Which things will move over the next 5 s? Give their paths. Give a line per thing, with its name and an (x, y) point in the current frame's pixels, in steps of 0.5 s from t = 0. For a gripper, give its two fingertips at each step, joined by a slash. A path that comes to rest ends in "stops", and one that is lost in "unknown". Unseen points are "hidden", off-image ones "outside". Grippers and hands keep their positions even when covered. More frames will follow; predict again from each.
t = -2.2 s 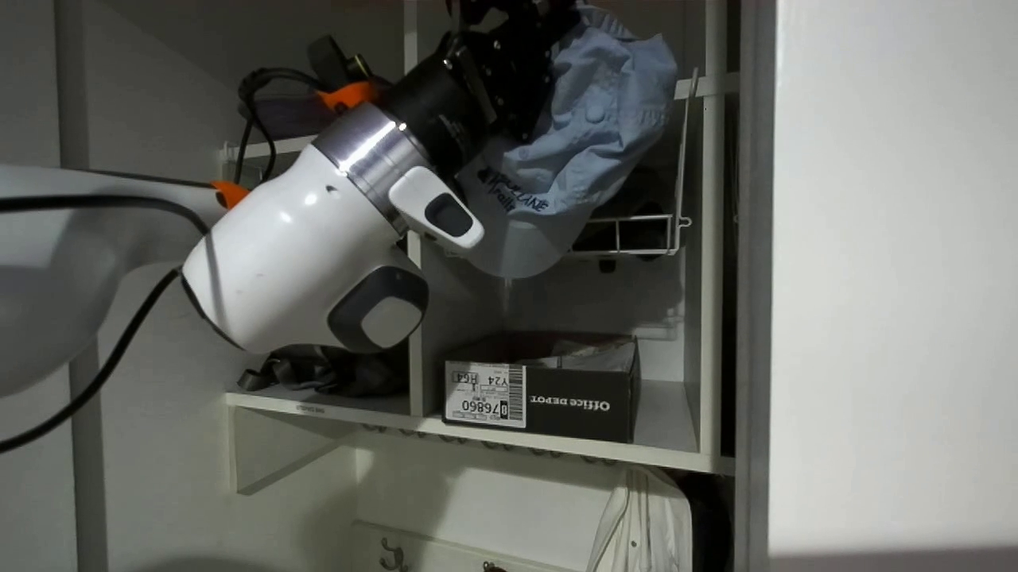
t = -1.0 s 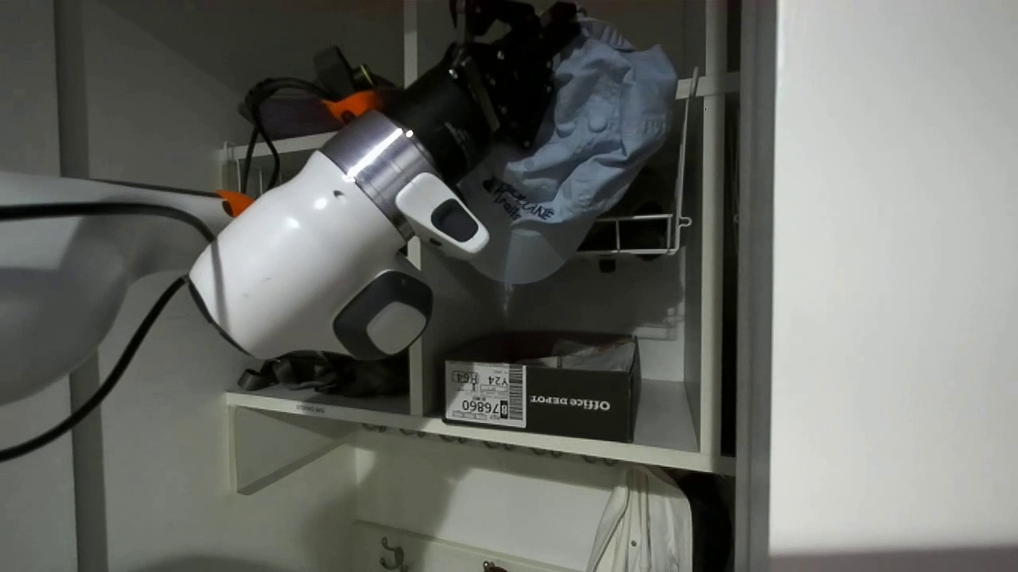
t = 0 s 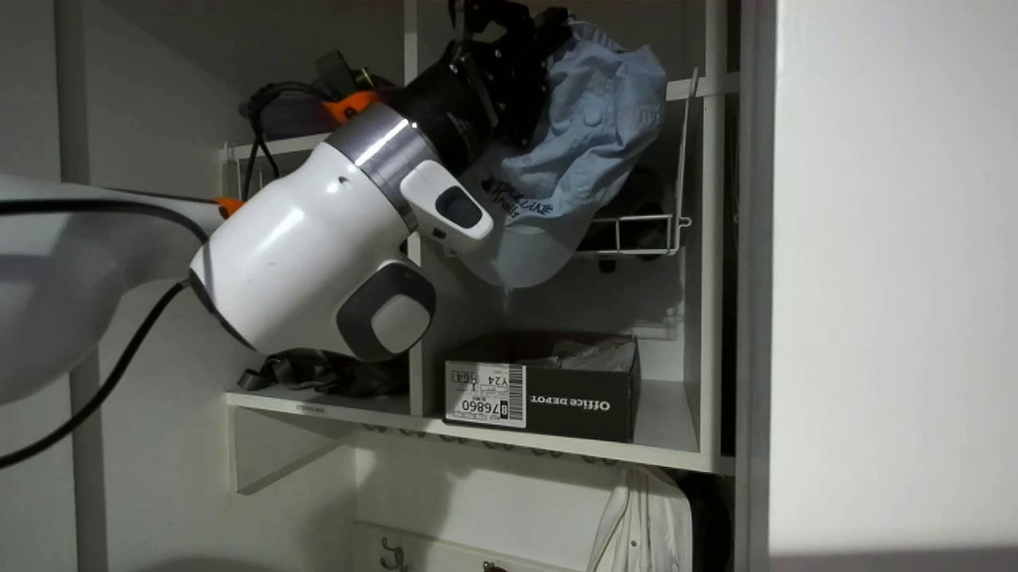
light blue baseball cap: (562, 153) (524, 143) (512, 143) (508, 136) (504, 129) (500, 116) (492, 90) (486, 67) (497, 73) (508, 79) (515, 92)
gripper: (565, 25)/(562, 12) (527, 16)/(524, 2) (504, 6)/outside (497, 12)/outside (488, 7)/outside outside outside outside outside outside outside

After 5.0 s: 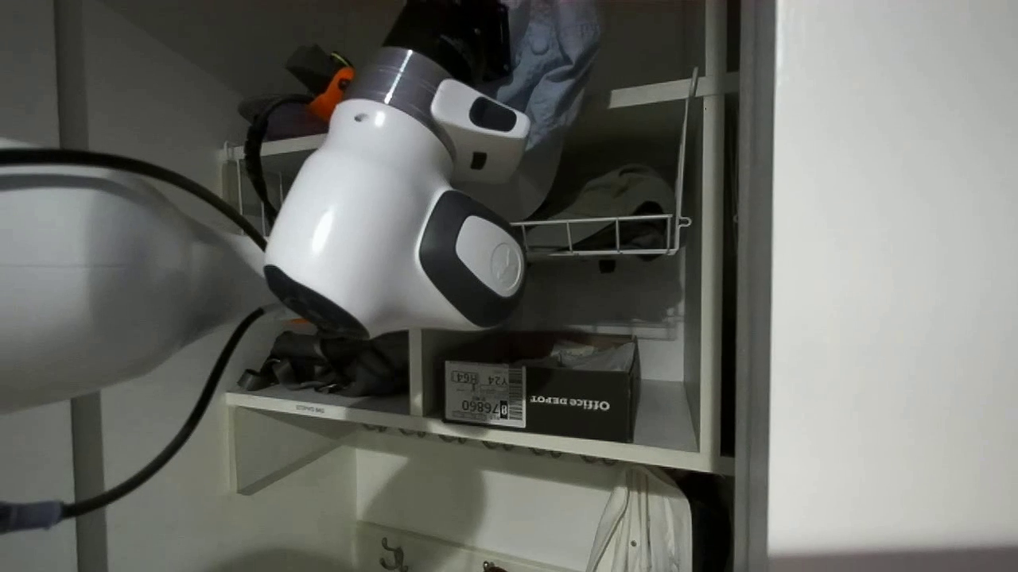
light blue baseball cap: (515, 92) (527, 116) (541, 137) (544, 140) (564, 156) (586, 174) stops
gripper: outside outside (526, 10)/outside (532, 19)/(526, 7) (537, 37)/outside (508, 38)/outside (474, 62)/outside (458, 76)/outside (419, 179)/(367, 117) (388, 160)/(323, 99) (394, 187)/(327, 137)

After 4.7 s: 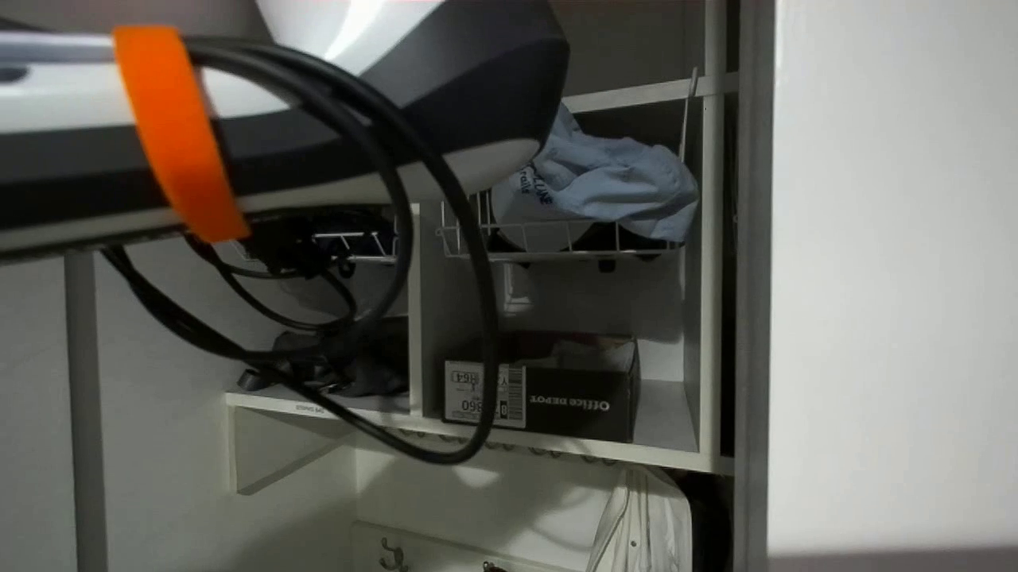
gripper: (394, 165)/(329, 106) (392, 203)/(321, 165) (396, 230)/(345, 218) (399, 227)/(379, 224) (475, 197)/(474, 197) (523, 174)/(523, 175) (537, 183)/(537, 183) (525, 192)/(524, 192) (522, 198)/(522, 199) (521, 194)/(498, 205) (507, 162)/(445, 193)

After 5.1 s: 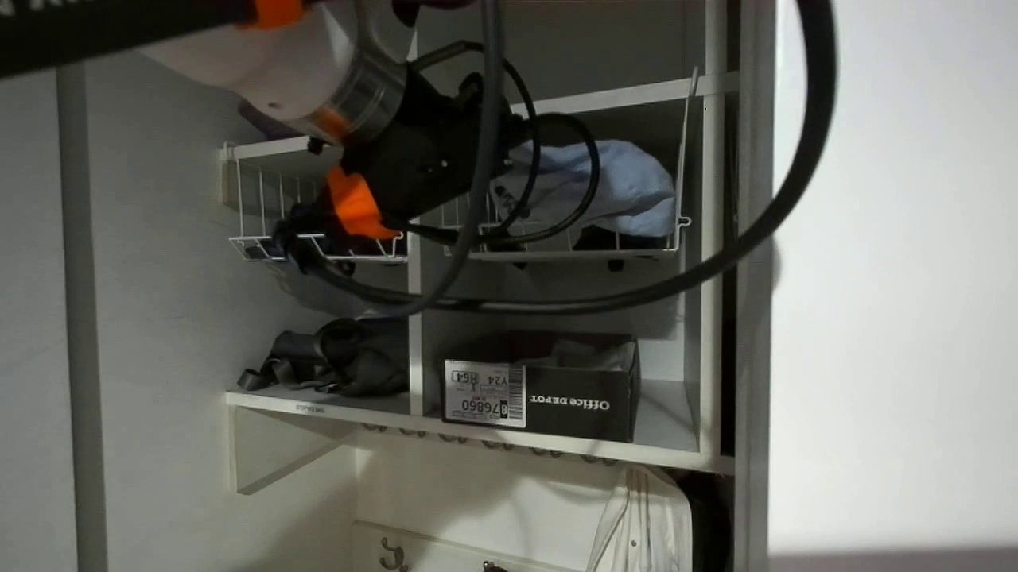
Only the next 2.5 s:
gripper: (506, 155)/(440, 189) (515, 140)/(441, 176) (523, 119)/(441, 157) (484, 155)/(409, 179) stops

